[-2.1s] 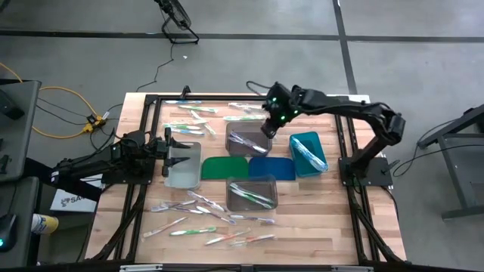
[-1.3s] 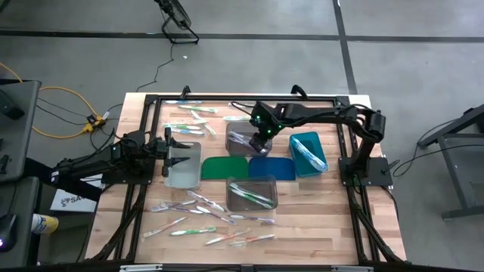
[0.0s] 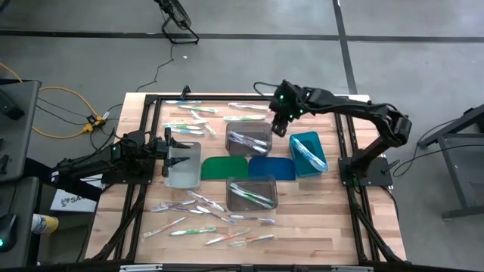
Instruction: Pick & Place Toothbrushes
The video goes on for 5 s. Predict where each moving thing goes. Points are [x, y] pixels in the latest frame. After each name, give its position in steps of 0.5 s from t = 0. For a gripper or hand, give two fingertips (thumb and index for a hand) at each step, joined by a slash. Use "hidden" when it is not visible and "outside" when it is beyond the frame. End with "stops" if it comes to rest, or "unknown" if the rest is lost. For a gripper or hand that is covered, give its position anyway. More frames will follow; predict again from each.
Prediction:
green wrapped toothbrush: [248, 107] [248, 107] [248, 107] [248, 107] [249, 106] [252, 108] [255, 132] [258, 171] [254, 182] [247, 187] [247, 187]
hand on the left: outside outside [292, 255]/[299, 236] [287, 246]/[294, 228] [287, 245]/[294, 228] [295, 256]/[300, 241] outside outside outside outside outside
robot's right gripper: [272, 122]/[274, 117] [272, 107]/[273, 101] [268, 111]/[268, 106] [266, 110]/[266, 105] [268, 112]/[268, 110] [273, 104]/[273, 103] [279, 132]/[279, 131] [285, 168]/[285, 168] [277, 187]/[277, 187] [271, 186]/[270, 184] [267, 187]/[266, 180]

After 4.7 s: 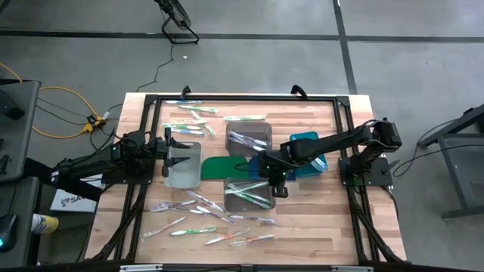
green wrapped toothbrush: [247, 187] [247, 187] [247, 187] [247, 189] [247, 189] [248, 192] [248, 197] stops
robot's right gripper: [269, 186]/[269, 182] [264, 186]/[263, 177] [266, 189]/[263, 180] [265, 190]/[261, 181] [261, 183]/[260, 182] [263, 185]/[263, 184] [263, 188]/[261, 184] [263, 178]/[260, 168] [267, 137]/[269, 128] [277, 107]/[280, 100] [260, 96]/[262, 90]

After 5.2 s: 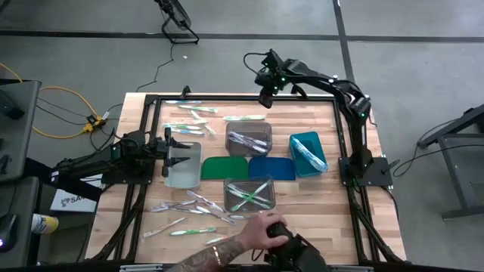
hand on the left: [287, 239]/[286, 222] [283, 228]/[284, 217] [278, 233]/[279, 220] [272, 238]/[273, 225] [269, 239]/[271, 227] [265, 241]/[268, 229] [266, 242]/[268, 230] [268, 241]/[270, 229] [267, 243]/[267, 229] [269, 240]/[269, 229] [270, 238]/[271, 230]
hand on the right: outside [284, 267]/[292, 261] outside outside [286, 245]/[294, 240] [283, 246]/[292, 241] [282, 241]/[292, 239] [284, 239]/[294, 239] [284, 246]/[293, 242] [285, 242]/[295, 237] [284, 238]/[296, 234]
robot's right gripper: [258, 100]/[260, 94] [262, 108]/[266, 105] [260, 109]/[266, 108] [266, 112]/[270, 106] [263, 115]/[263, 108] [259, 118]/[258, 112] [261, 117]/[260, 110] [264, 110]/[264, 104] [251, 115]/[252, 108] [256, 117]/[255, 110] [269, 115]/[267, 109]

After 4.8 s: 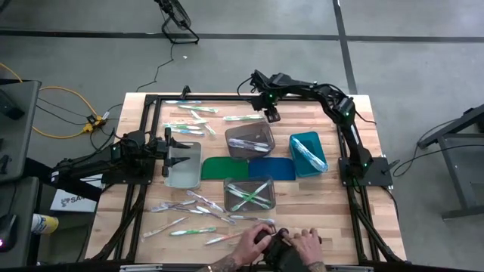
green wrapped toothbrush: [244, 118] [244, 118] [242, 118] [242, 118] [243, 118] [246, 116] [250, 114] [261, 117] stops
hand on the left: [270, 237]/[271, 229] [270, 240]/[271, 230] [269, 241]/[270, 231] [268, 241]/[269, 231] [268, 241]/[268, 231] [275, 241]/[275, 231] [281, 240]/[282, 230] [289, 238]/[290, 229] [289, 238]/[290, 230] [287, 239]/[287, 231] [293, 241]/[293, 232]
hand on the right: [286, 237]/[296, 233] [282, 238]/[295, 236] [283, 241]/[295, 235] [282, 242]/[295, 236] [283, 242]/[296, 235] [291, 245]/[303, 239] [300, 248]/[309, 243] [310, 251]/[317, 246] [307, 249]/[314, 245] [302, 247]/[311, 245] [309, 255]/[316, 250]
robot's right gripper: [267, 113]/[265, 106] [268, 118]/[265, 111] [263, 120]/[261, 114] [259, 121]/[256, 116] [261, 117]/[260, 115] [264, 112]/[264, 112] [266, 110]/[266, 110] [282, 116]/[282, 116] [278, 116]/[278, 113] [275, 119]/[275, 115] [277, 110]/[277, 109]

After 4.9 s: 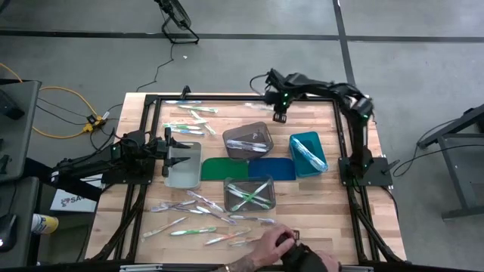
green wrapped toothbrush: [263, 107] [254, 138] [254, 171] [247, 188] [248, 193] stops
robot's right gripper: [276, 111]/[276, 111] [278, 137]/[278, 137] [277, 180]/[277, 179] [265, 196]/[265, 195] [264, 199]/[265, 197] [263, 203]/[264, 200] [273, 227]/[273, 223] [273, 247]/[269, 235] [268, 244]/[265, 234] [267, 242]/[265, 236] [267, 239]/[264, 229]

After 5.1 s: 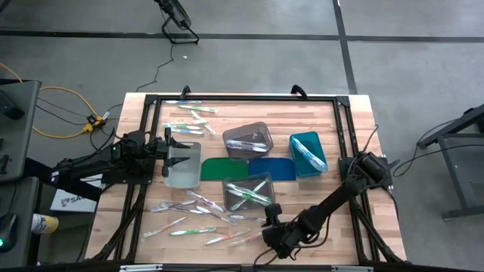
orange wrapped toothbrush: [251, 238] [252, 239] [251, 240] [247, 205] [236, 156] [219, 130] [214, 114] [216, 112] [218, 115] [200, 122] [184, 151]
robot's left gripper: [190, 148]/[190, 158] [190, 148]/[190, 158] [190, 148]/[190, 158] [190, 143]/[190, 153] [189, 136]/[189, 146] [199, 129]/[199, 138] [218, 116]/[219, 125] [225, 116]/[225, 123] [225, 121]/[225, 122] [202, 135]/[202, 136] [187, 150]/[186, 151]
robot's right gripper: [266, 237]/[263, 227] [267, 236]/[266, 233] [267, 237]/[267, 236] [262, 204]/[262, 204] [251, 170]/[251, 169] [231, 142]/[231, 141] [224, 133]/[224, 132] [223, 132]/[223, 132] [224, 137]/[224, 135] [243, 151]/[244, 143] [248, 151]/[249, 142]

